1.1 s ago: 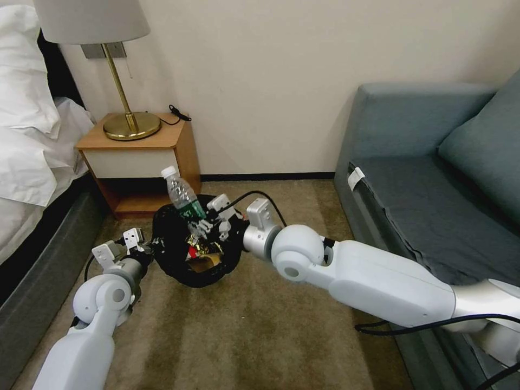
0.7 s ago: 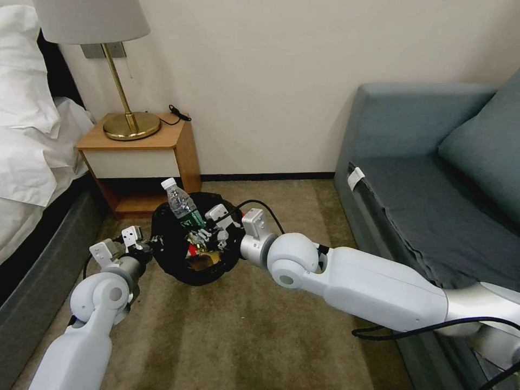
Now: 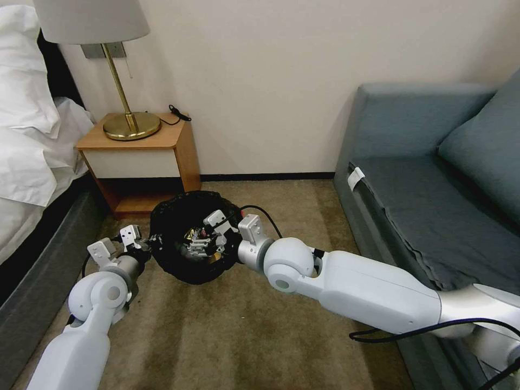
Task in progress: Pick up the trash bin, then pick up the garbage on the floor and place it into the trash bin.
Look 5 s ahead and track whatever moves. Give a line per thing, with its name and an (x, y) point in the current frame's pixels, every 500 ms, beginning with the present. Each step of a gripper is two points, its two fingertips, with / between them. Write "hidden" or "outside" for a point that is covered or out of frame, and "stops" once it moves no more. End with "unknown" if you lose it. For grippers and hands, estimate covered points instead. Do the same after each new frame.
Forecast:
trash bin with black liner: (196, 237) (194, 241) (191, 251) (190, 263) (191, 267) (194, 267) stops
clear plastic bottle with green label: (193, 247) (190, 247) (187, 254) (183, 265) (185, 266) (188, 262) stops
robot's left gripper: (162, 233)/(163, 233) (161, 237)/(161, 236) (158, 248)/(158, 247) (157, 264)/(157, 263) (159, 269)/(160, 268) (159, 269)/(165, 264) (148, 258)/(169, 246) (138, 238)/(168, 230) (136, 228)/(170, 230) (140, 230)/(176, 229) (131, 237)/(167, 233)
robot's right gripper: (204, 222)/(183, 240) (205, 203)/(176, 227) (210, 194)/(180, 217) (216, 200)/(186, 223) (222, 207)/(193, 229) (232, 206)/(202, 227) (256, 195)/(226, 214) (291, 190)/(259, 206) (334, 187)/(298, 199) (356, 208)/(317, 214) (361, 215)/(321, 220)

